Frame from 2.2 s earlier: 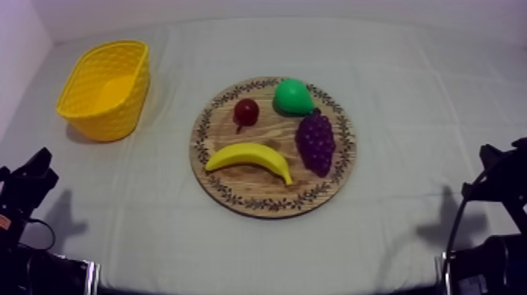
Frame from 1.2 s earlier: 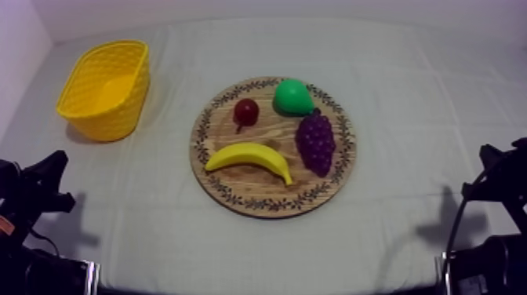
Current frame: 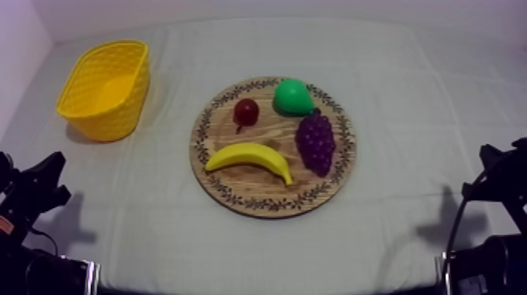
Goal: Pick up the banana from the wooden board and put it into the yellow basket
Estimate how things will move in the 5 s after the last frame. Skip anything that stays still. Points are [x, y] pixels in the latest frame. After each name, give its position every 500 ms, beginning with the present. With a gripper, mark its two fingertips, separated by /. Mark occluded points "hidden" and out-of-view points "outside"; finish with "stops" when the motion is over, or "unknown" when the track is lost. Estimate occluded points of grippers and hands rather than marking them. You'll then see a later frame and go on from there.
robot's left gripper: [63, 157]/[63, 157] [52, 137]/[52, 137] [56, 51]/[56, 51] [106, 14]/[107, 15] [180, 96]/[180, 98] [191, 148]/[191, 150] [186, 122]/[199, 172] [193, 129]/[208, 181] [218, 126]/[233, 173] [237, 134]/[249, 177] [245, 146]/[255, 175]

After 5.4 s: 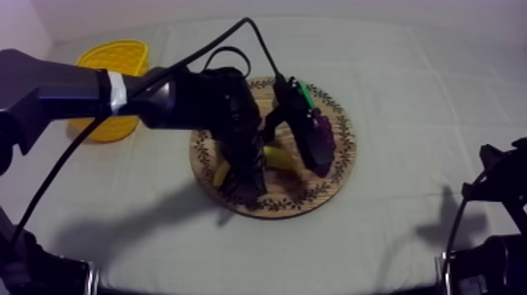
yellow banana: [255, 161] [246, 116] [186, 50] [145, 50] [112, 68] [106, 78] [108, 87] [109, 93] stops
robot's left gripper: [242, 152]/[250, 171] [230, 120]/[240, 138] [169, 46]/[182, 61] [109, 40]/[124, 49] [95, 65]/[110, 71] [101, 86]/[116, 89] [103, 93]/[118, 95] [102, 87]/[121, 91] [104, 86]/[107, 87] [86, 130]/[87, 130] [62, 154]/[62, 154]

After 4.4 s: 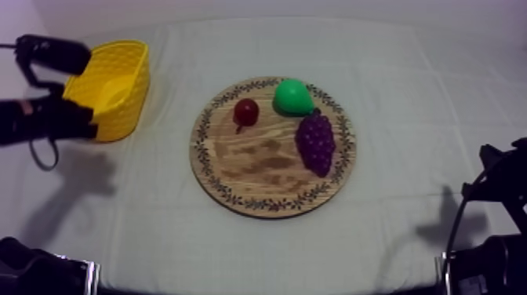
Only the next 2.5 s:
robot's left gripper: [91, 116]/[92, 117] [65, 152]/[65, 153] [56, 162]/[56, 162] [54, 160]/[54, 160] [52, 154]/[52, 154] [52, 154]/[52, 154]

